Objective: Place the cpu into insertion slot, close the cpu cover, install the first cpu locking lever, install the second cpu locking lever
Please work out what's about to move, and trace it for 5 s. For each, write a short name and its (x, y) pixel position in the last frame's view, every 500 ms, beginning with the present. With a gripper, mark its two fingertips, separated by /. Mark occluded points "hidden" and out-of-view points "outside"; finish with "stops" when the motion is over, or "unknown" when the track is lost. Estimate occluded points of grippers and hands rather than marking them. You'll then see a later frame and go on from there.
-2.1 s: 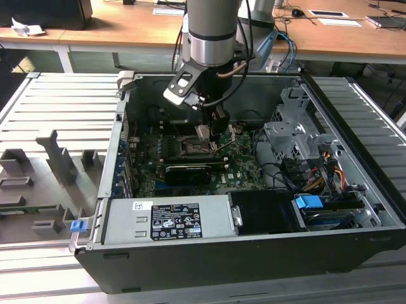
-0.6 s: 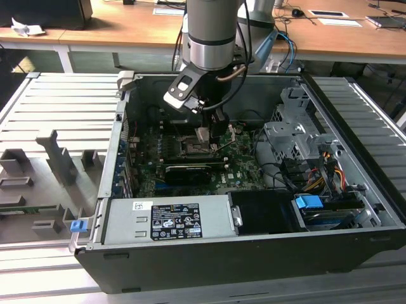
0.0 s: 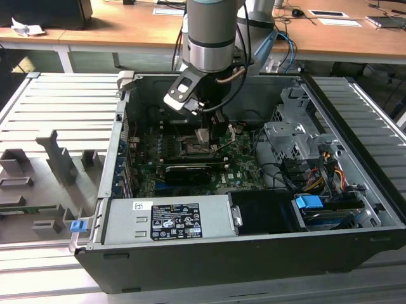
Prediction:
gripper: (212, 147)/(206, 133) (212, 148)/(206, 134) (212, 150)/(206, 136) (212, 151)/(206, 138) (205, 150)/(200, 137) stops

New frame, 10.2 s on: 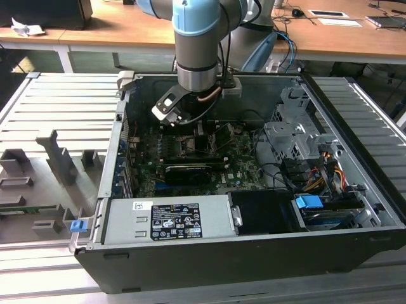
gripper: (199, 158)/(196, 142) (199, 157)/(196, 142) (199, 156)/(197, 141) (199, 155)/(197, 140) (199, 154)/(197, 139) (198, 149)/(198, 143) (198, 146)/(198, 146) stops

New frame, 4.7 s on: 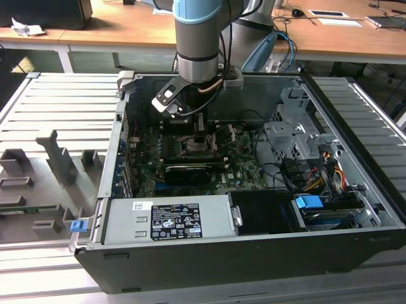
gripper: (198, 145)/(198, 145) (198, 145)/(198, 144) (198, 144)/(198, 143) (198, 143)/(198, 143) (198, 142)/(198, 142) (199, 141)/(199, 141) (199, 138)/(199, 138) (199, 137)/(199, 137) (199, 137)/(199, 136) (202, 136)/(202, 136) (202, 135)/(202, 134)

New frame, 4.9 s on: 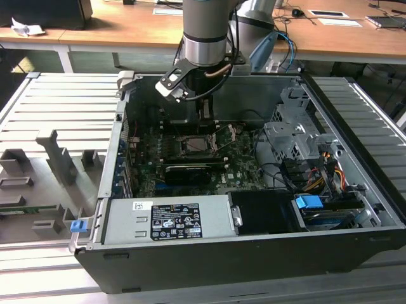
gripper: (202, 135)/(202, 135) (202, 132)/(202, 132) (204, 131)/(204, 131) (206, 131)/(206, 131) (207, 131)/(207, 131) (209, 131)/(209, 131) (210, 131)/(210, 131) (211, 131)/(211, 131) stops

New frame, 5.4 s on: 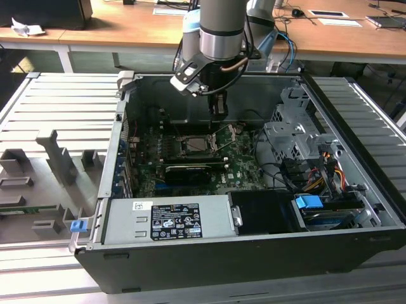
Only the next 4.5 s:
gripper: (214, 131)/(214, 131) (214, 131)/(214, 131) (215, 131)/(215, 131) (220, 131)/(220, 131) (224, 131)/(224, 131) (229, 131)/(229, 130) (233, 131)/(233, 130) (236, 130)/(236, 130) (241, 130)/(241, 130) (242, 133)/(242, 133)

